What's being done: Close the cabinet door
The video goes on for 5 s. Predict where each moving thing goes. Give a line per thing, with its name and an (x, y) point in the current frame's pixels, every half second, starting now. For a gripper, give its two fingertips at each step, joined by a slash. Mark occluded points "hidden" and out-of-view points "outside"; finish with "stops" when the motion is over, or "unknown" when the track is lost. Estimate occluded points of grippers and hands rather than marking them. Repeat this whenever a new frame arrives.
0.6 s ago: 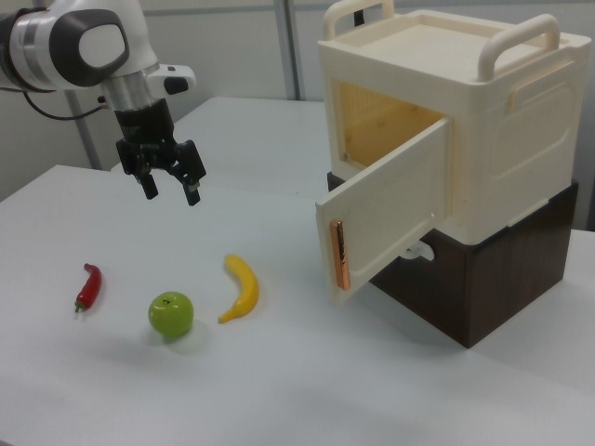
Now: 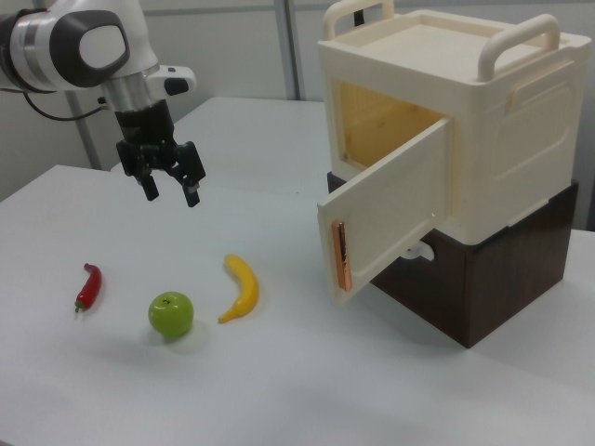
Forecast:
cream cabinet door with copper handle: (388, 207) (388, 207) (388, 207) (388, 207) (388, 207) (388, 207) (385, 205) (378, 201) (370, 196) (377, 180) (384, 163)
gripper: (196, 205)/(158, 199) (184, 210)/(175, 208) (183, 208)/(183, 208) (215, 182)/(215, 181) (269, 146)/(269, 146) (348, 140)/(347, 140) (387, 172)/(387, 172) (384, 190)/(384, 190) (355, 175)/(354, 175) (334, 146)/(334, 146) (352, 112)/(351, 112)

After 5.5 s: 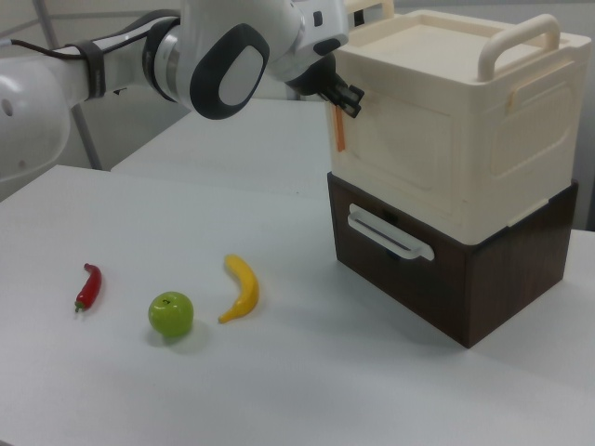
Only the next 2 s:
gripper: (358, 113)/(358, 113) (297, 139)/(297, 139) (197, 168)/(196, 168) (174, 191)/(167, 190) (187, 200)/(157, 196)

